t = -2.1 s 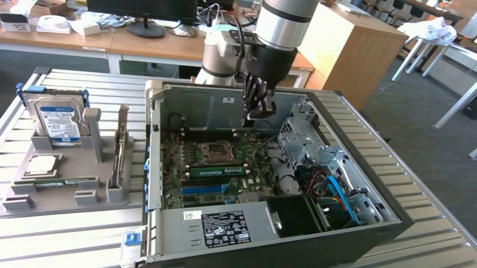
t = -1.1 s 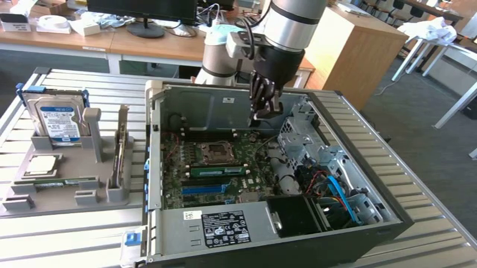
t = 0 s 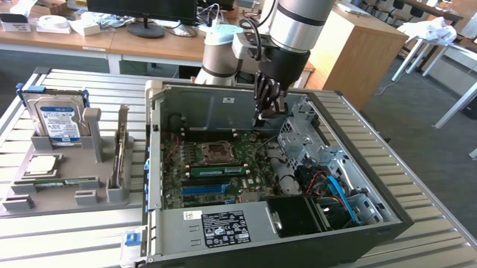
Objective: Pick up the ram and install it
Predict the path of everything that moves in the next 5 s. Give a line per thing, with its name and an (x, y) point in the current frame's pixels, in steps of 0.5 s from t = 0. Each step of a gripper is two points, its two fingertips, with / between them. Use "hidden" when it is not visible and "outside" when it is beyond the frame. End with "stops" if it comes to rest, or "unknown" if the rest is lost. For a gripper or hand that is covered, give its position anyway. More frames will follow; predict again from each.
gripper: (257, 125)/(257, 125) (257, 125)/(257, 125) (257, 125)/(257, 125) (257, 127)/(257, 127) (255, 129)/(255, 129) (254, 131)/(254, 131) (253, 133)/(253, 133) (253, 136)/(253, 136) (252, 139)/(252, 139) (251, 143)/(251, 143) (249, 146)/(249, 146)

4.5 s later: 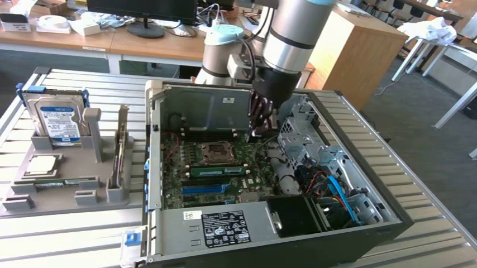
gripper: (251, 143)/(251, 143) (249, 146)/(249, 146) (248, 149)/(248, 149) (247, 152)/(247, 152) (246, 155)/(246, 155) (245, 158)/(245, 158) stops

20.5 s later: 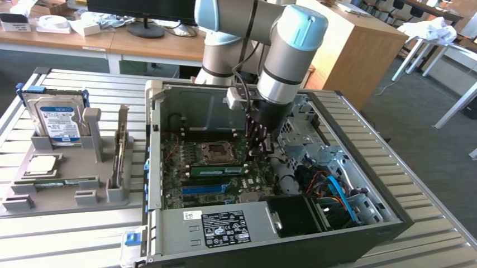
gripper: (248, 161)/(248, 161) (248, 161)/(248, 161) (245, 161)/(245, 161) (240, 161)/(240, 161) (235, 160)/(235, 160) (230, 160)/(230, 160) (225, 160)/(225, 160) (220, 160)/(220, 160) (215, 160)/(215, 160) (212, 160)/(212, 160) (211, 160)/(211, 160)

